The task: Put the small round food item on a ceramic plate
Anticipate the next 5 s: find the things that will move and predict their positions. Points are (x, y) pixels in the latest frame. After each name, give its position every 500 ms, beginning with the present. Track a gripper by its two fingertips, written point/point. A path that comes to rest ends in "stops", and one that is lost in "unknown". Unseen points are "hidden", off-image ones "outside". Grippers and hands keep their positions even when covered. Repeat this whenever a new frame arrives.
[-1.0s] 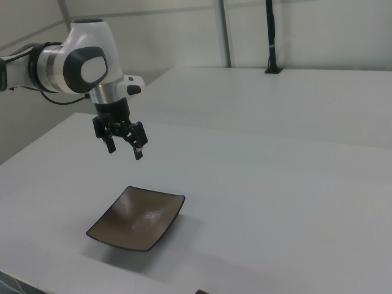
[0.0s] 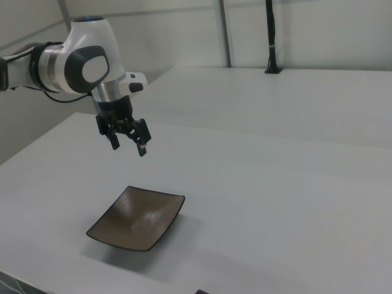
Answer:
gripper: (143, 155)/(119, 149) (148, 150)/(123, 146) (163, 179)/(136, 177) (182, 229)/(153, 223) (198, 270)/(166, 259) (209, 288)/(175, 277) outside outside outside (205, 291)/(201, 289) (188, 248)/(183, 245)

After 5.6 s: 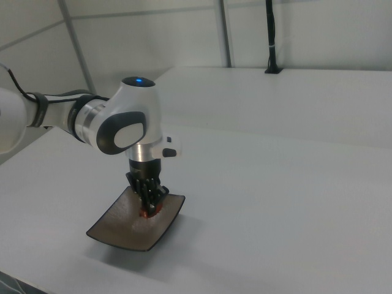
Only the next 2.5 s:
small round reddish-brown food item: (151, 208) (141, 226) stops
gripper: (153, 213)/(148, 210) (153, 215)/(133, 201) (155, 183)/(132, 171) (141, 149)/(117, 142) (126, 151)/(104, 147) (134, 153)/(111, 148)

